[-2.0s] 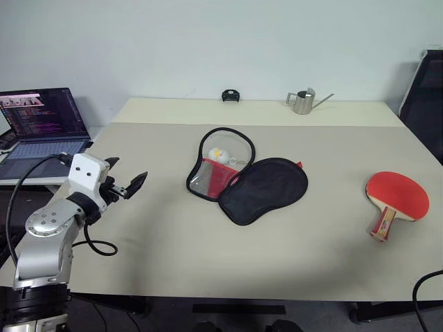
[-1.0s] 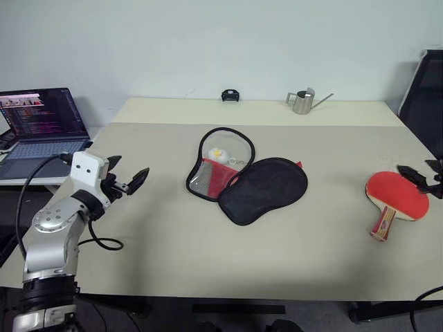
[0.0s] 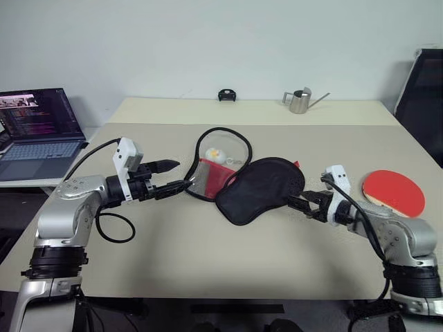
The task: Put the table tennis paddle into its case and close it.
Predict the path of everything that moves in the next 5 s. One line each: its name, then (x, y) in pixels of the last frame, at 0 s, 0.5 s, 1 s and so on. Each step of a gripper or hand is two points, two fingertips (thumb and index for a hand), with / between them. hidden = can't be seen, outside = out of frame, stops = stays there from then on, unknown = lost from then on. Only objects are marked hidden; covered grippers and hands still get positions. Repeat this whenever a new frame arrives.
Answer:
red and black paddle case: (244, 178) (242, 178) (242, 177) (249, 177) (254, 178) (260, 171) (262, 171) (263, 174) stops
white duck keychain charm: (215, 156) (213, 156) (213, 156) (215, 157) (218, 158) (222, 157) stops
left gripper: (180, 163)/(193, 182) (179, 165)/(192, 184) (178, 164)/(192, 183) (178, 165)/(192, 184) (186, 169)/(199, 189) (192, 169)/(204, 190) (195, 168)/(207, 189) (199, 167)/(212, 188) (205, 167)/(217, 188) (230, 165)/(237, 190) (237, 167)/(243, 193)
right gripper: (299, 194)/(282, 199) (287, 196)/(273, 197) (263, 199)/(258, 201) (278, 197)/(275, 199) (292, 190)/(290, 194) (303, 180)/(302, 183) (308, 173)/(306, 176) (311, 165)/(310, 167) (322, 148)/(318, 150) (370, 169)/(345, 170) (384, 194)/(358, 198)

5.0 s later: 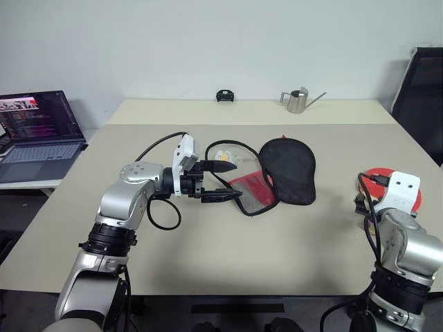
red table tennis paddle: (390, 198) (387, 199) (382, 198) (378, 181) (313, 151) (290, 154) (284, 159) (284, 161) (284, 162) (286, 163) (289, 163)
left gripper: (237, 167)/(243, 193) (236, 167)/(242, 193) (235, 167)/(241, 192) (225, 163)/(232, 187) (212, 165)/(220, 188) (208, 165)/(218, 188) (207, 165)/(218, 188) (207, 166)/(217, 189) (196, 165)/(209, 184) (183, 172)/(199, 188) (194, 173)/(208, 187)
right gripper: (384, 194)/(358, 198) (381, 200)/(364, 202) (377, 204)/(369, 205) (375, 190)/(367, 190) (320, 170)/(311, 171) (297, 172)/(289, 173) (292, 173)/(278, 174) (293, 171)/(270, 172) (304, 160)/(279, 170) (320, 154)/(300, 172) (327, 150)/(307, 171)

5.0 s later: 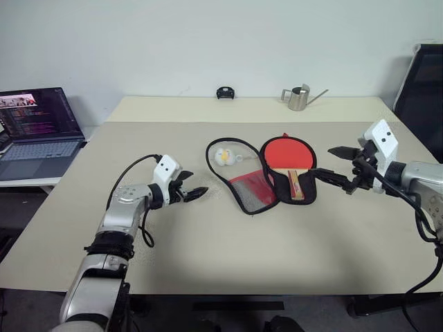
red table tennis paddle: (289, 163) (289, 163) (289, 163) (289, 163) (289, 163) (289, 163) (287, 163) (284, 163) (280, 163) (279, 163) (277, 166)
red and black paddle case: (262, 173) (271, 169) (279, 165) (285, 163) (286, 166) (288, 168) (287, 168) (284, 168) (280, 167) stops
left gripper: (194, 173)/(208, 187) (220, 161)/(233, 179) (246, 150)/(258, 170) (256, 146)/(270, 166) (244, 144)/(258, 164) (232, 142)/(245, 162) (224, 140)/(236, 161) (221, 141)/(234, 163) (219, 142)/(231, 165) (213, 147)/(225, 170) (205, 158)/(215, 181)
right gripper: (327, 150)/(307, 171) (336, 151)/(316, 172) (345, 152)/(324, 173) (346, 157)/(324, 176) (337, 160)/(315, 173) (327, 163)/(306, 171) (317, 166)/(298, 172) (308, 169)/(293, 174) (297, 172)/(288, 175) (292, 175)/(289, 177) (291, 180)/(288, 182)

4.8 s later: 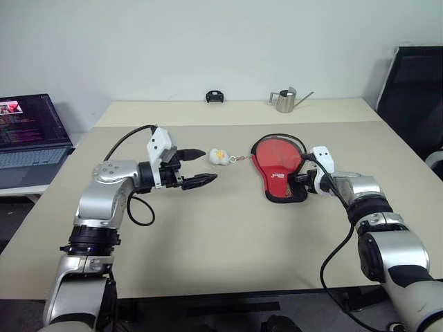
red table tennis paddle: (279, 163) (275, 170) (273, 177) (274, 190) (275, 203) (276, 216) (279, 222) (282, 228) stops
red and black paddle case: (280, 167) (276, 175) (273, 182) (274, 196) (275, 210) (276, 224) (279, 229) (282, 235) (283, 238) stops
white duck keychain charm: (219, 157) (219, 157) (219, 157) (225, 161) (230, 166) (237, 171) (239, 174) (242, 178) stops
left gripper: (206, 153)/(217, 176) (202, 167)/(211, 190) (205, 178)/(211, 203) (208, 188)/(211, 215) (212, 198)/(212, 228) (215, 207)/(213, 239) (216, 208)/(213, 240) (216, 210)/(213, 242) (215, 207)/(213, 238) (208, 190)/(214, 216) (208, 178)/(218, 199)
right gripper: (295, 177)/(292, 179) (285, 183)/(282, 185) (283, 190)/(280, 192) (286, 204)/(283, 207) (289, 219)/(285, 222) (290, 234)/(287, 237) (292, 238)/(288, 243) (294, 243)/(289, 249) (311, 236)/(293, 242) (295, 201)/(278, 218) (285, 190)/(269, 211)

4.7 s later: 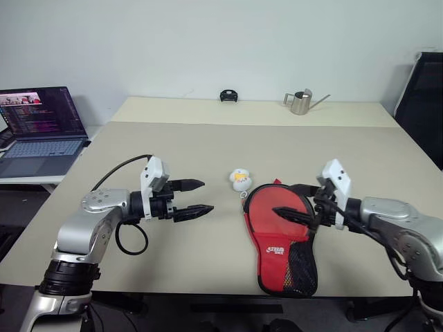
white duck keychain charm: (240, 180) (240, 180) (240, 180) (239, 180) (238, 179) (241, 179) (237, 176) (239, 177) (243, 174) (247, 166) (262, 165)
left gripper: (205, 183)/(214, 207) (210, 175)/(221, 195) (214, 166)/(228, 182) (222, 162)/(238, 176) (230, 172)/(246, 187) (239, 179)/(244, 184) (235, 178)/(238, 181) (238, 179)/(241, 182) (242, 176)/(244, 178) (245, 169)/(248, 171) (260, 167)/(263, 170)
right gripper: (289, 187)/(272, 209) (282, 191)/(267, 212) (275, 195)/(262, 215) (271, 198)/(258, 217) (269, 198)/(255, 216) (269, 197)/(254, 215) (273, 194)/(257, 212) (274, 195)/(257, 212) (271, 197)/(254, 213) (267, 200)/(250, 216) (264, 204)/(246, 221)

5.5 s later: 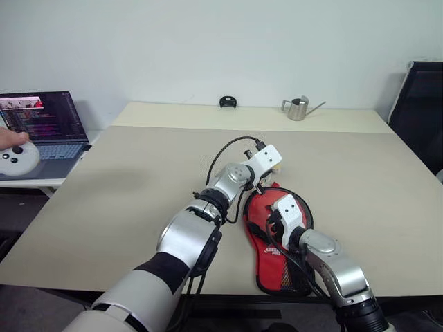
white duck keychain charm: (272, 167) (276, 174) (268, 174) (262, 174) (267, 174) (268, 172) (269, 172) (270, 172) (271, 172) (269, 172) (267, 171)
white handheld controller: (17, 158) (18, 173) hidden hidden hidden hidden hidden hidden hidden hidden hidden
left gripper: (269, 168)/(272, 171) (273, 174)/(276, 177) (262, 170)/(268, 176) (247, 160)/(261, 170) (226, 149)/(241, 165) (242, 174)/(252, 197) (260, 185)/(269, 209) (278, 196)/(285, 221) (284, 199)/(292, 225) (282, 198)/(291, 224) (280, 197)/(289, 224)
right gripper: (265, 206)/(247, 223) (265, 206)/(246, 223) (264, 206)/(245, 222) (262, 205)/(244, 221) (269, 204)/(251, 221) (284, 204)/(268, 219) (304, 195)/(287, 210) (324, 186)/(306, 200) (298, 160)/(280, 167) (279, 157)/(261, 162) (270, 160)/(254, 169)
human hand: (27, 136)/(32, 144) (31, 151)/(51, 173) outside outside outside outside outside outside outside outside outside

